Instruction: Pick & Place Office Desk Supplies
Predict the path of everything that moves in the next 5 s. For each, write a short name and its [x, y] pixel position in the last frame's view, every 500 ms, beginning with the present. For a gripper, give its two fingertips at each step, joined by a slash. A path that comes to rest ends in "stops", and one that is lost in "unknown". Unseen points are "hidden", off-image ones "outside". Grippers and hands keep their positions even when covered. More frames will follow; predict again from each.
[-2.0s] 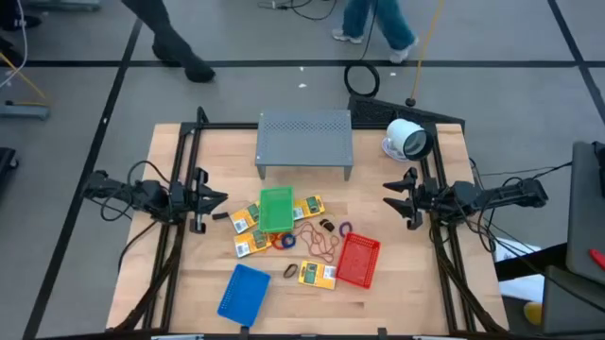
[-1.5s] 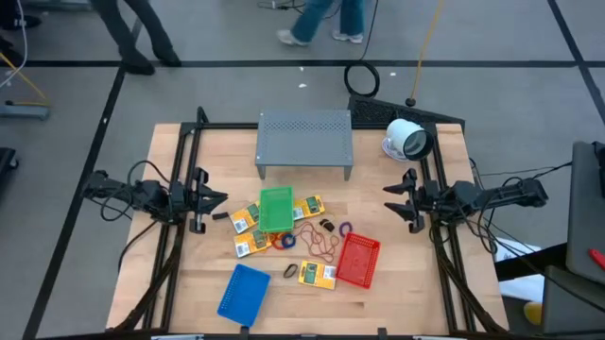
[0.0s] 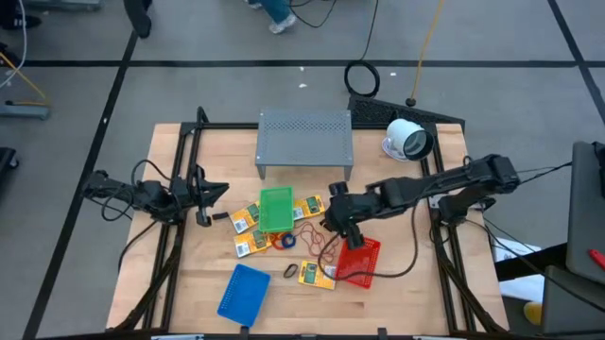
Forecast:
robot's right gripper: [329, 229]/[325, 215] [331, 232]/[326, 219] [331, 219]/[328, 207] [331, 227]/[328, 215] [330, 228]/[327, 217] [332, 228]/[329, 216] [332, 228]/[329, 217] [329, 225]/[328, 220] [330, 223]/[330, 223] [332, 223]/[332, 223] [334, 214]/[334, 214]

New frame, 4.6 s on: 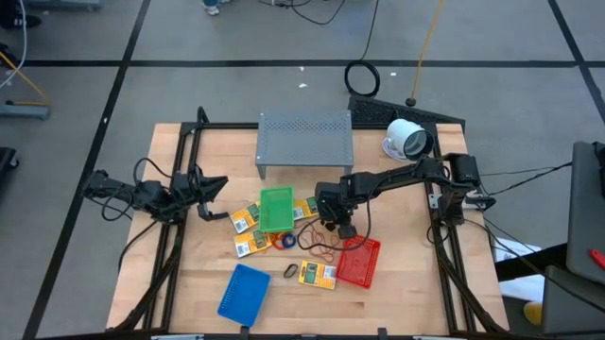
tan rubber band: [327, 225] [327, 222] [320, 224] [313, 226] [317, 231] [334, 243] [352, 255] [361, 264] [355, 265] stops
robot's right gripper: [332, 223]/[332, 223] [333, 212]/[333, 212] [322, 206]/[322, 206] [310, 219]/[310, 219] [327, 216]/[327, 216] [344, 236]/[344, 236] [360, 253]/[360, 253] [374, 265]/[374, 265] [363, 263]/[363, 263] [358, 261]/[358, 261] [356, 263]/[357, 258]

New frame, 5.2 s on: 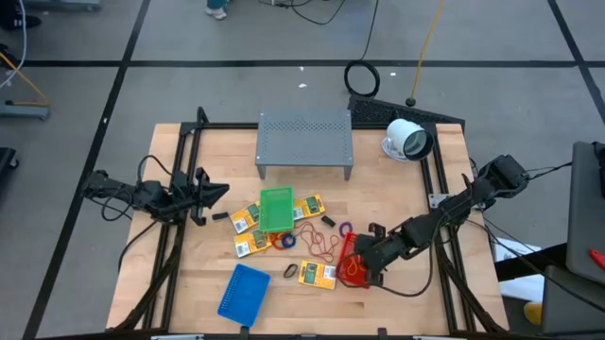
tan rubber band: [352, 267] [359, 267] [365, 267] [368, 265] stops
red plastic basket: [358, 260] [365, 261] [371, 263] stops
robot's left gripper: [228, 186]/[228, 188] [228, 186]/[228, 188] [228, 186]/[228, 188] [228, 188]/[228, 190] [231, 203]/[231, 206] [232, 199]/[231, 201] stops
robot's right gripper: [358, 266]/[359, 258] [372, 271]/[373, 263] [368, 268]/[369, 259] [349, 252]/[348, 242] [339, 229]/[337, 220] [344, 227]/[341, 219] [344, 227]/[341, 219] [346, 223]/[344, 215] [346, 229]/[344, 221] stops

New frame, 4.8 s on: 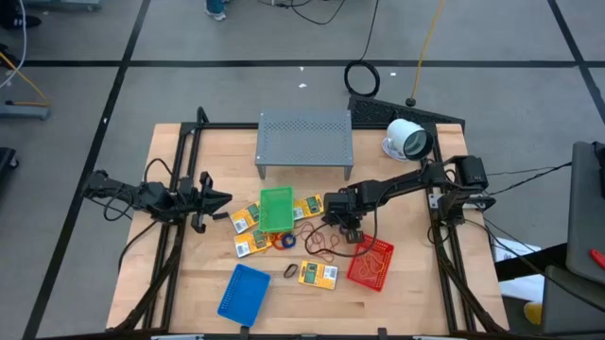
purple hair tie: [345, 230] [333, 227] [322, 224] [306, 219] [287, 211] [280, 198] [281, 190] stops
robot's left gripper: [231, 197]/[231, 199] [231, 197]/[231, 199] [230, 196]/[230, 199] [227, 205]/[226, 207] [242, 208]/[240, 215] [267, 194]/[270, 211] [275, 186]/[280, 201] [280, 181]/[284, 196] [285, 188]/[288, 198] [287, 192]/[287, 193] [286, 191]/[286, 192]
robot's right gripper: [344, 226]/[344, 225] [343, 225]/[343, 225] [328, 219]/[328, 219] [306, 211]/[306, 211] [288, 203]/[288, 203] [281, 187]/[281, 187] [282, 185]/[282, 185] [282, 185]/[282, 185] [282, 185]/[282, 185] [282, 186]/[282, 186] [280, 193]/[281, 183]

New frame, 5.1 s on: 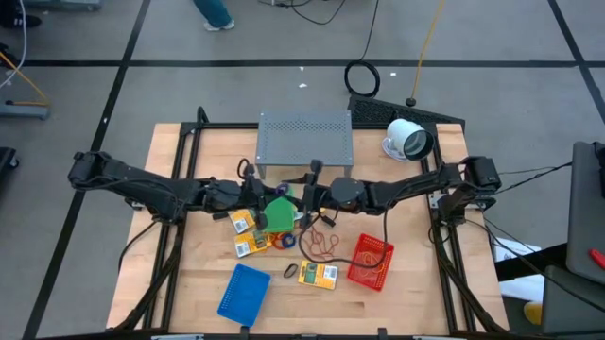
purple hair tie: [283, 189] [260, 204] [248, 230] hidden hidden hidden [247, 299] stops
robot's left gripper: [284, 191]/[284, 193] [261, 206]/[261, 208] [247, 236]/[246, 238] [245, 270]/[245, 271] [246, 289]/[246, 290] [246, 290]/[247, 298] [256, 283]/[256, 294] [273, 260]/[275, 266] [282, 257]/[284, 263] [287, 260]/[291, 267] [286, 259]/[290, 265]
robot's right gripper: [280, 193]/[282, 181] [297, 189]/[300, 175] [322, 187]/[325, 175] [328, 195]/[330, 183] [329, 204]/[330, 191] [328, 206]/[329, 193] [327, 208]/[329, 195] [327, 208]/[329, 195] [327, 208]/[329, 195] [328, 212]/[329, 199] [338, 212]/[339, 198]

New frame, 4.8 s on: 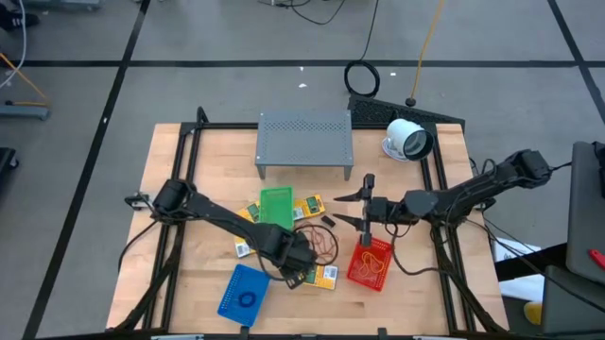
black hair tie: hidden hidden hidden hidden hidden [334, 262] [358, 264] [375, 263] [375, 258] [375, 253] [372, 257]
robot's left gripper: [286, 258]/[289, 265] [284, 261]/[289, 267] [283, 266]/[288, 272] [286, 269]/[288, 272] [299, 276]/[299, 276] [313, 265]/[313, 265] [361, 258]/[361, 258] [384, 263]/[384, 263] [375, 249]/[375, 249] [374, 247]/[374, 250] [374, 247]/[373, 258]
robot's right gripper: [333, 214]/[334, 200] [345, 209]/[346, 196] [348, 208]/[349, 195] [348, 208]/[349, 195] [348, 208]/[349, 195] [348, 207]/[349, 194] [380, 199]/[380, 185] [390, 199]/[389, 185] [387, 202]/[386, 188] [385, 203]/[383, 189] [382, 204]/[381, 191]

